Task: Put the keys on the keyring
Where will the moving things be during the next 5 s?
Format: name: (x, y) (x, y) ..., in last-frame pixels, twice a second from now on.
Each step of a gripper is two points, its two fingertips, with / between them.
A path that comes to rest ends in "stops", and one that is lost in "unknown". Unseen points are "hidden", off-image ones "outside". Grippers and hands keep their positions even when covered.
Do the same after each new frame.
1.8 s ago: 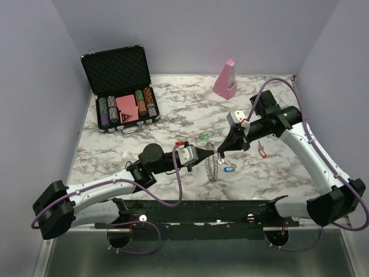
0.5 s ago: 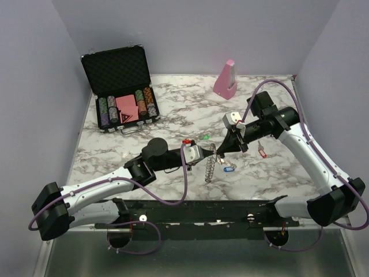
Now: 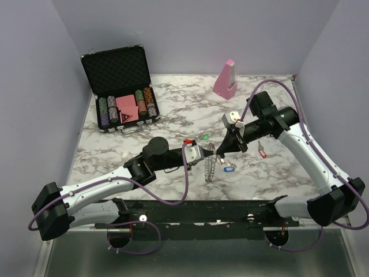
robot's left gripper: (214, 153)/(214, 153) (214, 153)/(214, 153) (213, 153)/(213, 153) (210, 153)/(210, 153) (209, 153)/(209, 153) (208, 152)/(208, 152) (207, 151)/(207, 151) (207, 148)/(207, 148) (205, 148)/(205, 148) (205, 150)/(205, 150) (207, 151)/(207, 151)
robot's right gripper: (216, 152)/(216, 152) (216, 152)/(216, 152) (215, 152)/(215, 152) (212, 150)/(212, 150) (211, 149)/(211, 149) (210, 150)/(210, 150) (210, 150)/(210, 150) (210, 149)/(210, 149) (211, 151)/(210, 149) (212, 149)/(210, 144) (211, 149)/(209, 145)

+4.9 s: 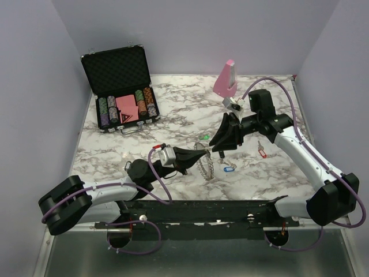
large metal keyring with small loops: (204, 161) (205, 161) (206, 162) (207, 162) (210, 161) (212, 162) (212, 162) (212, 161) (212, 162) (210, 163) (208, 165)
robot's left gripper: (206, 151)/(206, 151) (207, 150)/(207, 150) (207, 151)/(207, 151) (203, 145)/(207, 153) (199, 141)/(205, 155) (207, 143)/(210, 153) (212, 149)/(213, 154) (213, 150)/(214, 153) (215, 152)/(215, 152) (213, 154)/(213, 154) (210, 156)/(210, 156)
robot's right gripper: (212, 149)/(209, 144) (209, 150)/(208, 148) (208, 151)/(208, 151) (210, 151)/(210, 151) (213, 150)/(213, 150) (214, 150)/(214, 150) (214, 150)/(214, 150) (214, 150)/(214, 150) (215, 151)/(215, 151) (214, 151)/(213, 147) (213, 154)/(212, 149)

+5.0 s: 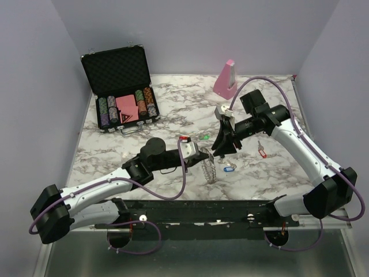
robot's left gripper: (210, 156)/(210, 156) (209, 155)/(209, 155) (211, 154)/(211, 154) (210, 153)/(210, 153) (204, 147)/(208, 157) (206, 143)/(210, 156) (215, 149)/(217, 155) (217, 154)/(217, 154) (213, 155)/(213, 155) (213, 152)/(213, 152) (212, 152)/(212, 152)

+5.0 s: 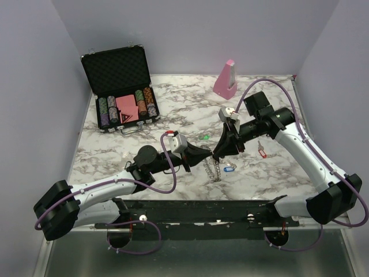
robot's left gripper: (212, 152)/(212, 152) (213, 152)/(213, 152) (204, 144)/(209, 155) (207, 144)/(211, 154) (214, 150)/(215, 153) (217, 151)/(217, 151) (217, 152)/(217, 152) (213, 152)/(213, 152) (213, 149)/(213, 149) stops

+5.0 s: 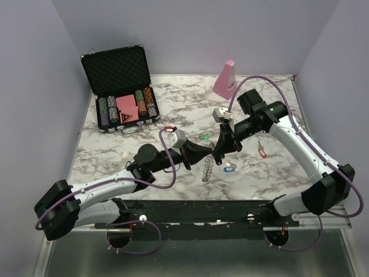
robot's left gripper: (212, 149)/(212, 149) (200, 139)/(206, 155) (211, 144)/(214, 154) (216, 149)/(217, 152) (217, 149)/(217, 149) (212, 151)/(212, 151) (212, 148)/(212, 148) stops

